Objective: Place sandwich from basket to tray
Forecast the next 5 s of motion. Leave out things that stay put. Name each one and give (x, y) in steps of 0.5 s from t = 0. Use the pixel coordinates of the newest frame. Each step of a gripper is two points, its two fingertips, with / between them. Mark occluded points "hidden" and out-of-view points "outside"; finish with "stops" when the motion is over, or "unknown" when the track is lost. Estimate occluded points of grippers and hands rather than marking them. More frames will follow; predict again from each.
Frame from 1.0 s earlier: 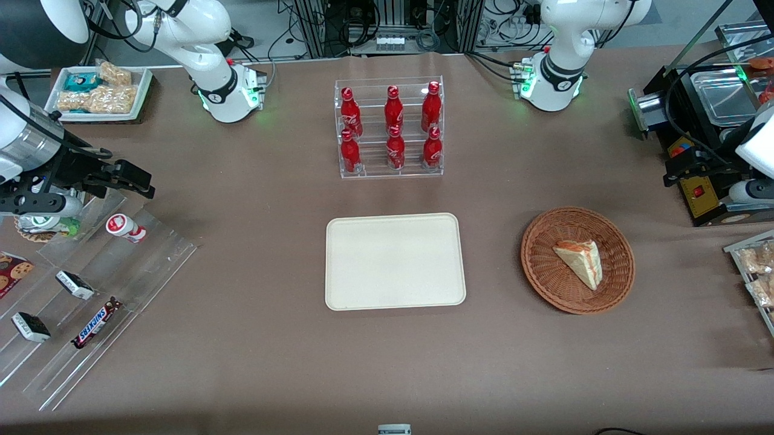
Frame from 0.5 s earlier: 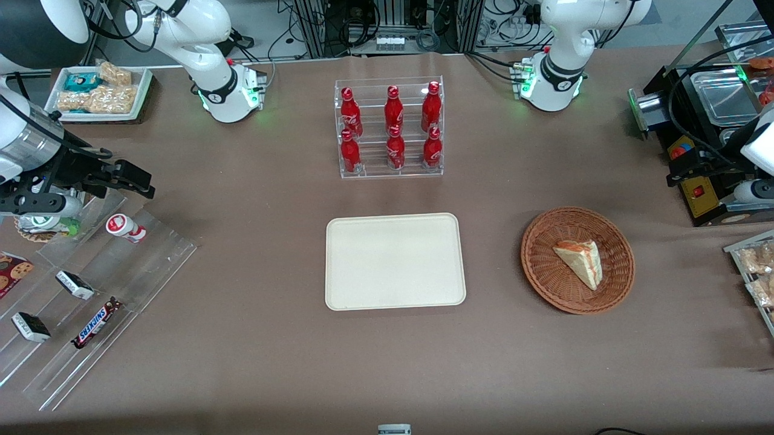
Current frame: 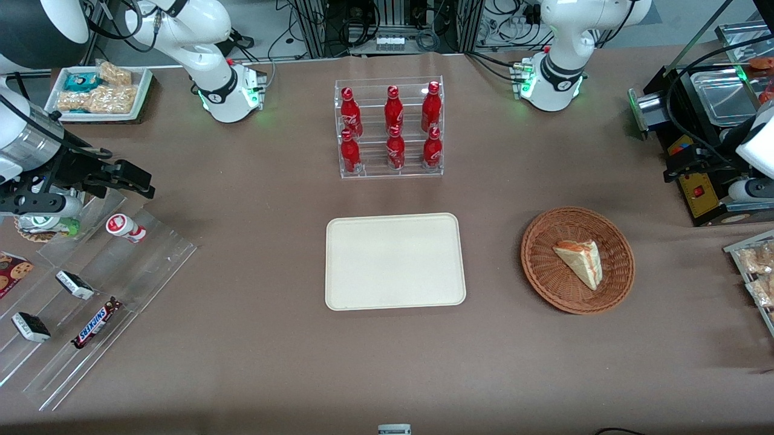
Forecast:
triangular sandwich: (582, 261) (582, 261) (582, 261) (582, 261) (582, 261) (583, 263) (549, 269) (464, 275) (410, 268) (398, 262) (398, 261)
gripper: (667, 178)/(717, 178) (645, 201)/(689, 196) (610, 235)/(645, 225) (586, 253)/(610, 231) (580, 264)/(598, 242) (583, 258)/(589, 251) (562, 257)/(566, 253) (460, 256)/(465, 255) (403, 247)/(408, 247) (395, 246)/(404, 244) (388, 243)/(423, 236)

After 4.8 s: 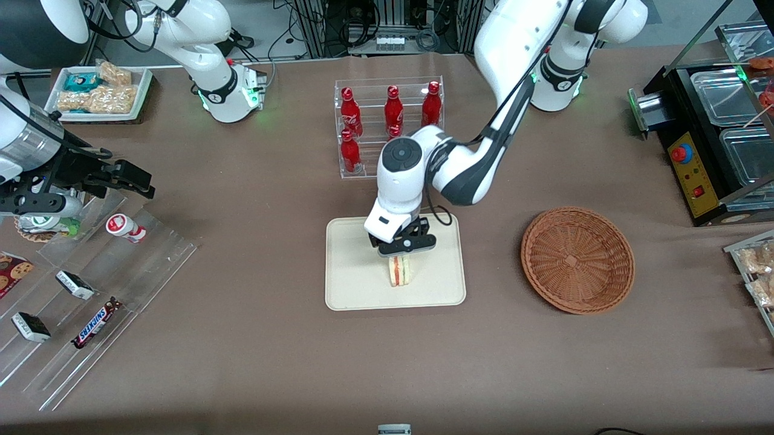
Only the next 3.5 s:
gripper: (386, 250)/(409, 245) (429, 234)/(469, 225) (513, 238)/(553, 226) (587, 206)/(630, 198) (644, 179)/(692, 177) (660, 180)/(711, 179) (646, 178)/(695, 180) (643, 177)/(693, 181)

